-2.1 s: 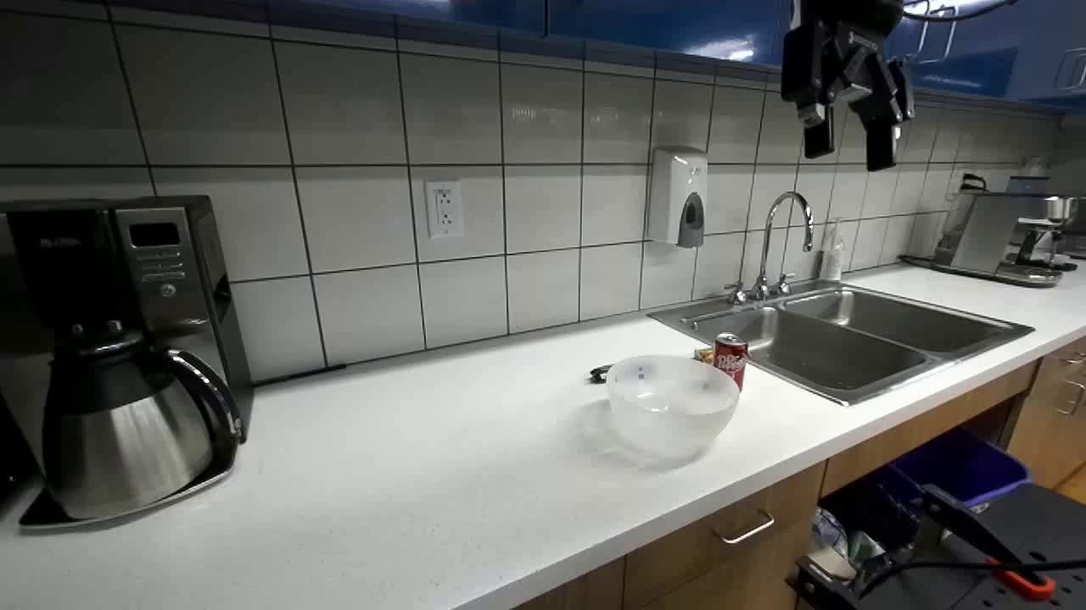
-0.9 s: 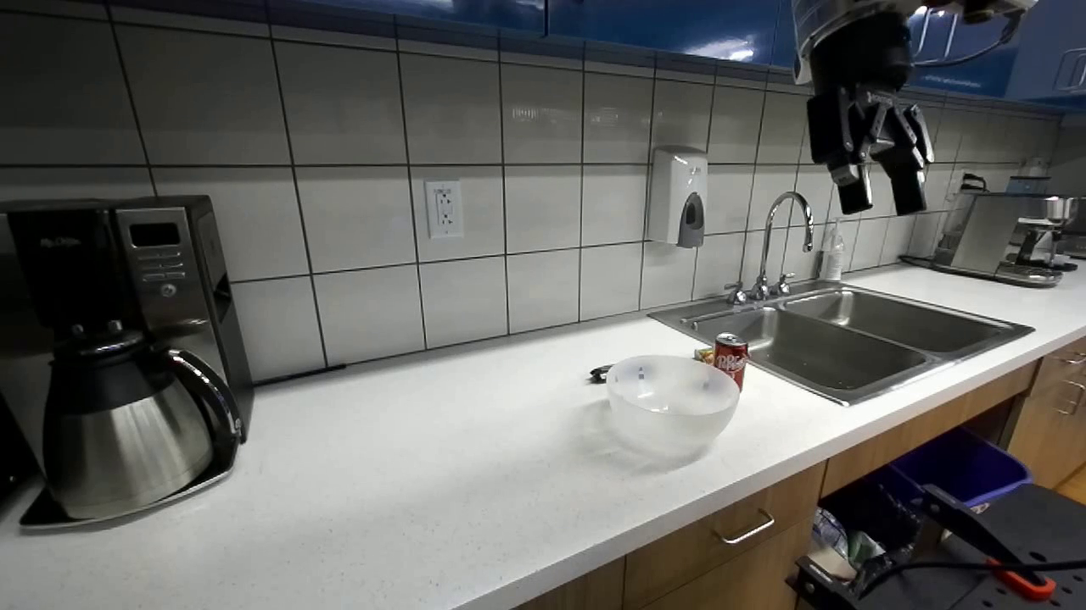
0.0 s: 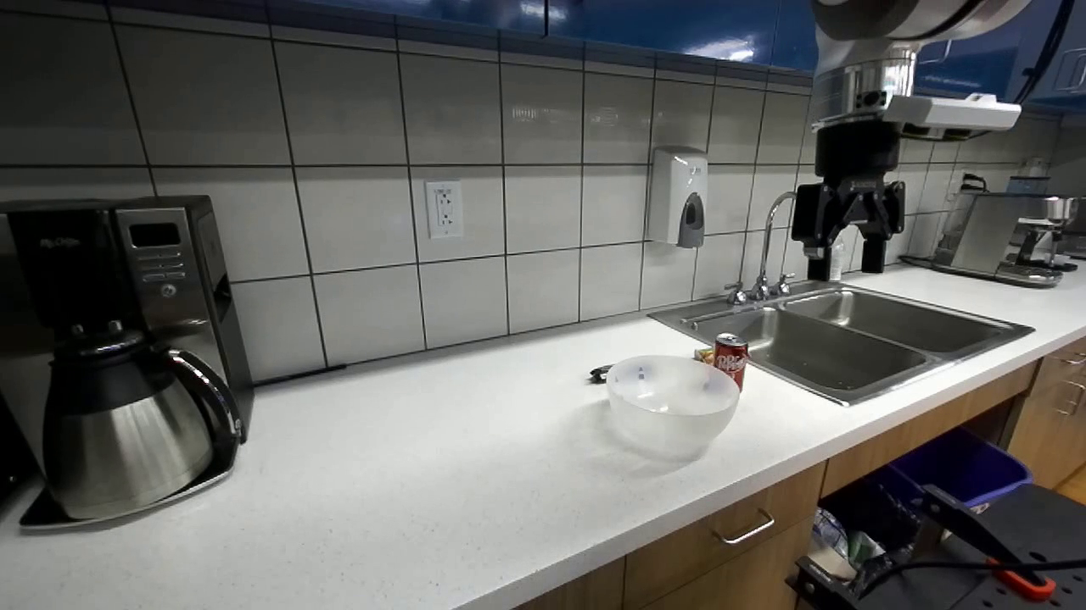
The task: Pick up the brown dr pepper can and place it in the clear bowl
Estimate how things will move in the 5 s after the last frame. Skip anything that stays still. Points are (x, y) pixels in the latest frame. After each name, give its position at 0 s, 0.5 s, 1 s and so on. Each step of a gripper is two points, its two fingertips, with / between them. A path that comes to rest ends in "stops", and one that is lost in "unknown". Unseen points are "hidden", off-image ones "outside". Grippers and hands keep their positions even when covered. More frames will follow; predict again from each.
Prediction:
gripper: (868, 273)/(822, 281) (863, 295)/(816, 304) (844, 305)/(796, 313) (822, 304)/(774, 310) (825, 317)/(776, 324) (826, 326)/(778, 333) (808, 333)/(764, 341) (784, 340)/(743, 349) (773, 345)/(733, 355) (758, 355)/(720, 365) (752, 359)/(720, 367)

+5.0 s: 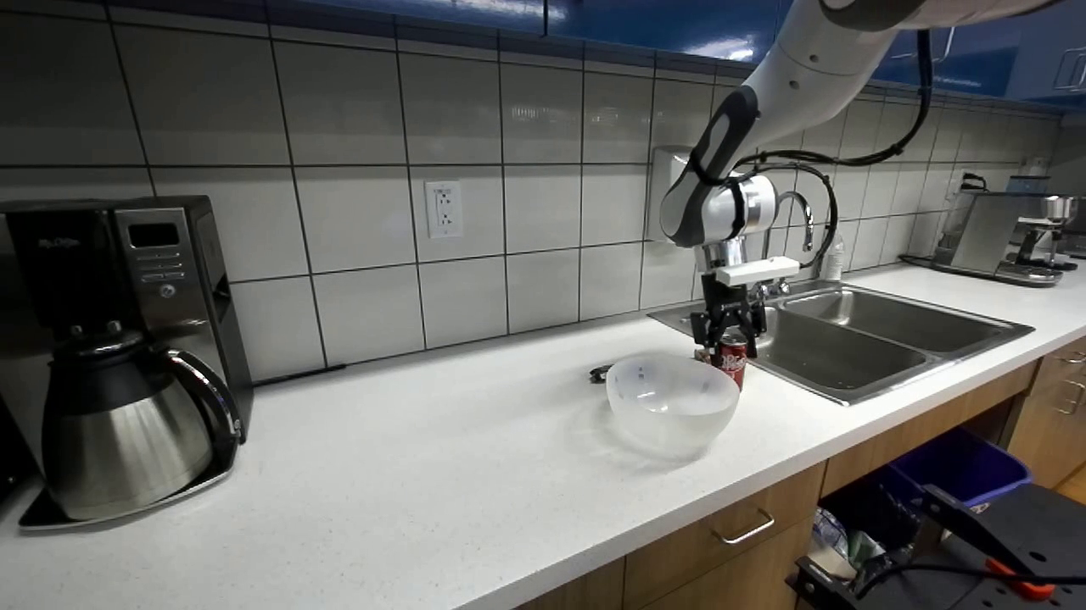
brown Dr Pepper can: (728, 364) (733, 364) (740, 352) (747, 339) (760, 334) (750, 329) (740, 325) (729, 321) (700, 326) (680, 339) (674, 367)
gripper: (752, 359)/(720, 367) (749, 361)/(724, 367) (755, 350)/(730, 356) (763, 335)/(737, 341) (776, 330)/(751, 337) (771, 318)/(749, 326) (756, 311)/(738, 318) (742, 315)/(729, 322) (714, 317)/(701, 328) (688, 330)/(674, 344) (684, 359)/(671, 373)

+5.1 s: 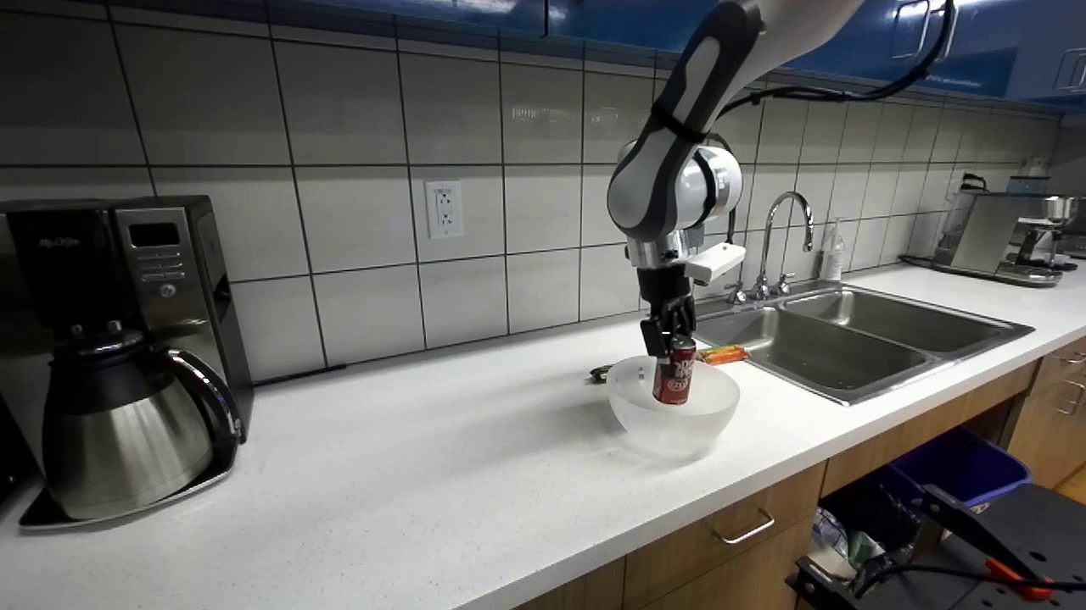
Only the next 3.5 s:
brown Dr Pepper can: (674, 371) (670, 392) stops
gripper: (684, 362)/(671, 377) (679, 383)/(669, 400) (680, 381)/(668, 403) (682, 378)/(667, 405) (679, 357)/(664, 383) (683, 340)/(665, 365) (712, 337)/(688, 357) (746, 334)/(717, 354)

